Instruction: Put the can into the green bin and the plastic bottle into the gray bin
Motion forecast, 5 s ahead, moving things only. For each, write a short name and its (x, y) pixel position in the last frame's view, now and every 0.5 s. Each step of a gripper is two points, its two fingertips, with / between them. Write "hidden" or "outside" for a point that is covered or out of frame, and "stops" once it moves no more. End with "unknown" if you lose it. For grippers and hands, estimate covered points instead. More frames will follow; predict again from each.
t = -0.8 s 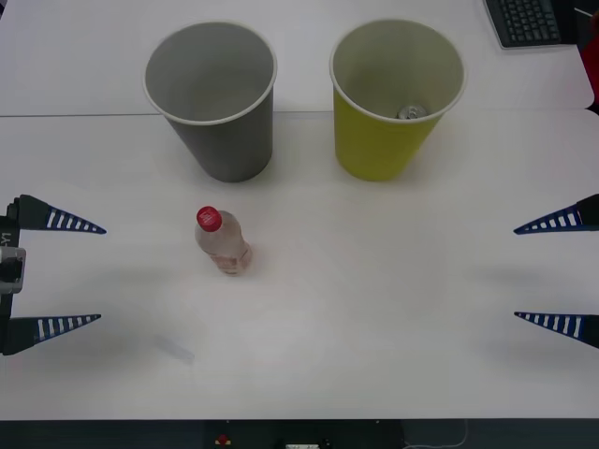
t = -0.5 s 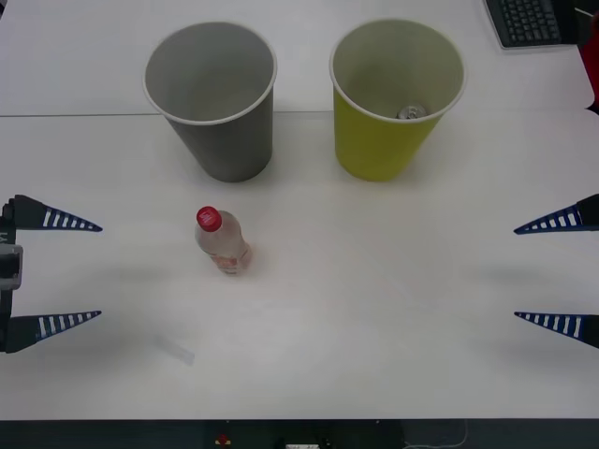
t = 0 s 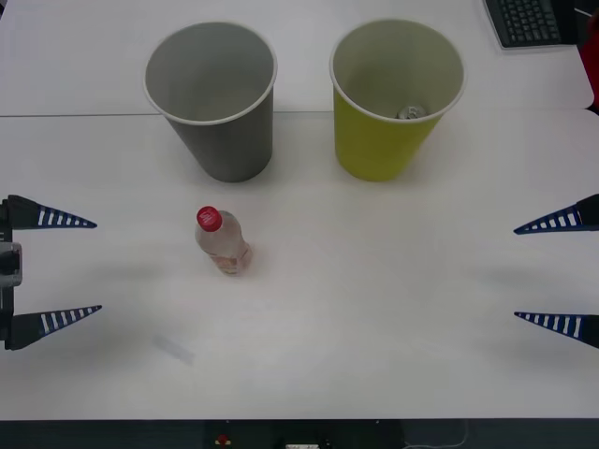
robot's left gripper: (94, 307)/(90, 232) (115, 301)/(99, 233) (135, 302)/(112, 241) (153, 298)/(129, 243) (176, 295)/(151, 244) (205, 286)/(178, 239) (229, 272)/(198, 228) (250, 265)/(218, 223) (245, 254)/(227, 230) (240, 247)/(232, 237) (232, 246)/(226, 236)

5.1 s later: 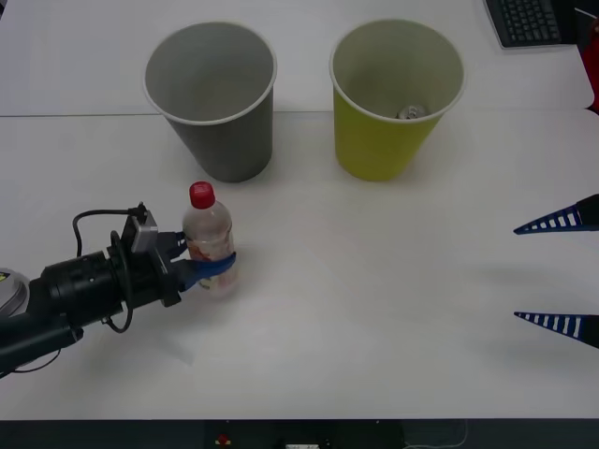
plastic bottle with red cap: (212, 244) (203, 224) (193, 203) (155, 164) (126, 110) (149, 76) (171, 41) (192, 41) (211, 112) (217, 131) (216, 127)
robot's left gripper: (231, 247)/(224, 237) (230, 235)/(222, 226) (218, 213)/(209, 207) (177, 183)/(167, 177) (154, 123)/(143, 116) (167, 40)/(156, 34) (191, 15)/(180, 7) (210, 33)/(185, 15) (229, 37)/(186, 5) (196, 75)/(159, 28) (145, 161)/(118, 96)

